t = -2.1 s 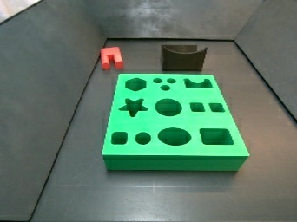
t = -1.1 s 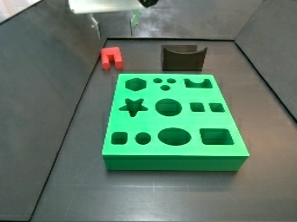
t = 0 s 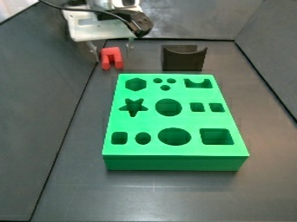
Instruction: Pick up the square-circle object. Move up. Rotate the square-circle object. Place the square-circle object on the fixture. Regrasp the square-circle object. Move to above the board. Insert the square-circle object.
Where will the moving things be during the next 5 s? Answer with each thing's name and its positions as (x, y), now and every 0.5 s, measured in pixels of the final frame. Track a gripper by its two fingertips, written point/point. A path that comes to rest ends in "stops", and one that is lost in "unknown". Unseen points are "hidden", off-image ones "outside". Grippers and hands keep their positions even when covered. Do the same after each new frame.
red square-circle peg: (111, 57) (114, 56) (116, 55) (117, 54) (117, 51) (122, 38) (129, 23) (134, 21) (139, 22) (143, 23) (144, 25)
gripper: (128, 58)/(101, 61) (132, 64)/(106, 67) (124, 65)/(113, 66) (125, 65)/(114, 66) (125, 63)/(113, 64) (125, 51)/(113, 52) (138, 30)/(127, 31) (138, 31)/(127, 31) (137, 32)/(127, 30) (136, 33)/(129, 29) (134, 33)/(131, 29)

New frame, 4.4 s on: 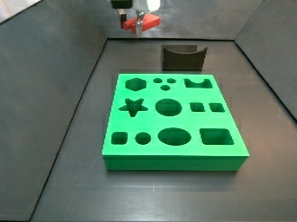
red square-circle peg: (142, 23) (144, 25) (145, 26) (147, 28) (145, 31) (141, 32) (136, 34) (131, 35) (130, 47) (132, 58) (133, 63)
gripper: (136, 33)/(128, 30) (134, 33)/(130, 29) (132, 33)/(132, 29) (130, 33)/(134, 29) (129, 33)/(136, 29) (127, 33)/(137, 30) (126, 32)/(138, 30) (126, 31)/(138, 31) (126, 42)/(138, 42) (127, 56)/(138, 55) (121, 56)/(146, 54)

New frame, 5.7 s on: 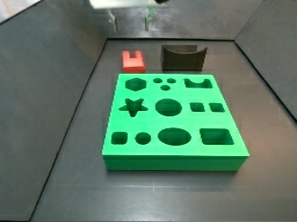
gripper: (119, 33)/(146, 31) (119, 32)/(144, 28) (120, 34)/(142, 27) (124, 35)/(139, 26) (128, 36)/(135, 26) (133, 36)/(131, 26) (138, 35)/(126, 27) (142, 34)/(122, 28) (144, 32)/(120, 29) (145, 30)/(119, 31) (144, 37)/(118, 37)

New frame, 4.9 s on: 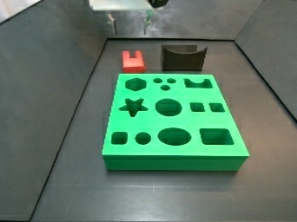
red square-circle peg: (133, 63) (133, 63) (131, 64) (130, 57) (130, 44) (128, 28) (127, 9) (135, 14) (149, 18) (162, 18) (176, 0)
gripper: (145, 35)/(118, 35) (144, 49)/(119, 49) (144, 58)/(120, 58) (138, 53)/(127, 53) (138, 38)/(126, 39) (138, 22)/(125, 22) (137, 2)/(123, 3) (144, 12)/(130, 11) (156, 16)/(143, 15) (167, 16)/(153, 15) (180, 4)/(167, 4)

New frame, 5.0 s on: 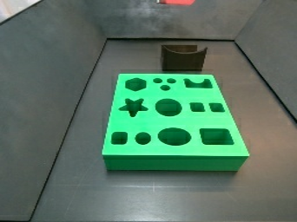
red square-circle peg: (176, 0) (182, 4) (188, 13) (187, 36) (186, 45) (184, 50) stops
gripper: (180, 4)/(167, 4) (192, 3)/(178, 3) (190, 24)/(177, 25) (188, 47)/(177, 47) (188, 59)/(177, 59) (197, 54)/(171, 54) (201, 35)/(173, 35) (206, 19)/(176, 17) (213, 2)/outside (211, 2)/outside (210, 0)/outside

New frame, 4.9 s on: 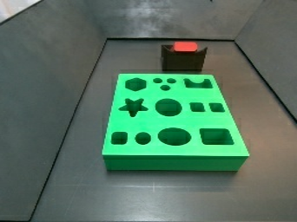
red square-circle peg: (183, 51) (183, 51) (183, 51) (183, 51) (183, 51) (183, 51) (183, 51) (181, 49) (180, 40) (179, 24) (179, 5)
gripper: (210, 1)/outside outside outside outside (202, 6)/(171, 5) (198, 29)/(169, 29) (195, 46)/(168, 47) (196, 49)/(169, 50) (186, 47)/(174, 47) (185, 28)/(172, 27) (186, 5)/(172, 5)

